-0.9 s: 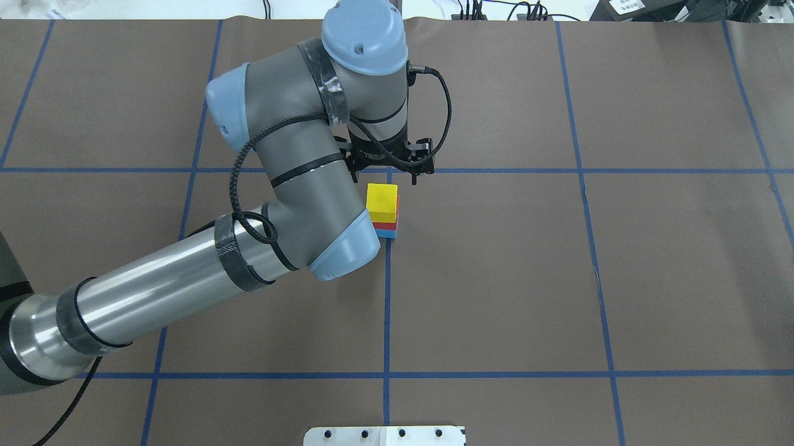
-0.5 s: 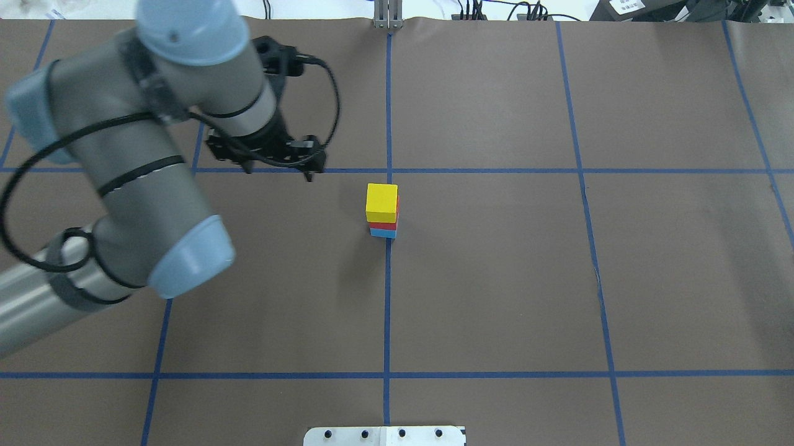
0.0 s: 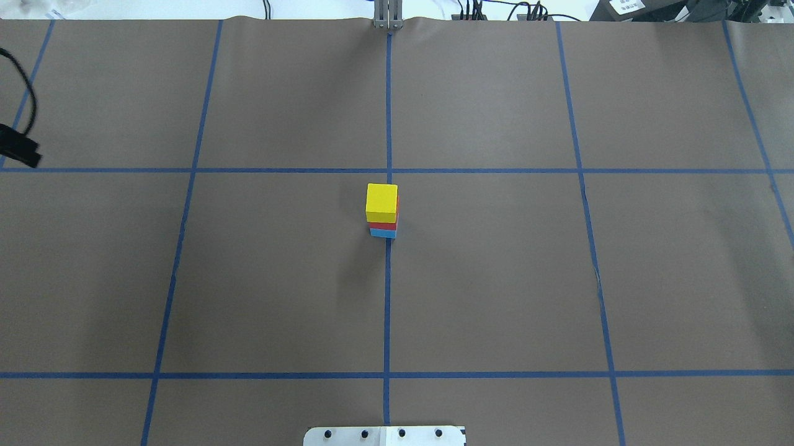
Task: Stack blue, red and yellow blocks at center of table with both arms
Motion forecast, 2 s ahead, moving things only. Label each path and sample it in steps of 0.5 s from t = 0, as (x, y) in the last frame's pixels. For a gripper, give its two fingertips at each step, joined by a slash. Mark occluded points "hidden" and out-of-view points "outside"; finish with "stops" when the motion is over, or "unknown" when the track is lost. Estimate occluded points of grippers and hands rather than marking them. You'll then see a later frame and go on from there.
robot's left gripper: outside/(37, 162) outside outside outside outside

